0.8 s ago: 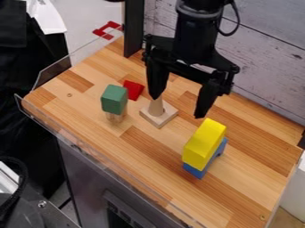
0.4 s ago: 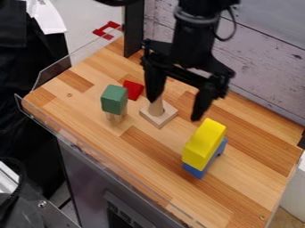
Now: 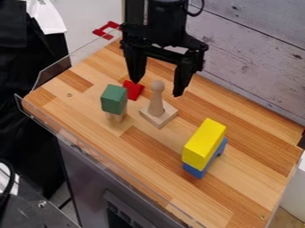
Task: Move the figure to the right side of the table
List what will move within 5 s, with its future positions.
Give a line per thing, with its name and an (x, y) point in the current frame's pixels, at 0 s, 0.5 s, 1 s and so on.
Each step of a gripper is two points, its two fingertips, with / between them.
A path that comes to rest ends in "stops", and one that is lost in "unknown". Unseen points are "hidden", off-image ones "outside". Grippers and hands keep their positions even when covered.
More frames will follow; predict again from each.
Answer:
wooden peg figure: (157, 99) (157, 99) (157, 99) (157, 99) (158, 100) (163, 93) (184, 92) (202, 105) (206, 108) stops
black robot gripper: (136, 82)/(176, 96) (144, 77)/(181, 90) (141, 76)/(177, 88) (140, 86)/(174, 97) (147, 94)/(169, 101) (154, 87)/(171, 93) (176, 86)/(193, 93) (194, 100)/(210, 107) (190, 94)/(219, 105) (177, 72)/(216, 86) (152, 84)/(193, 103)

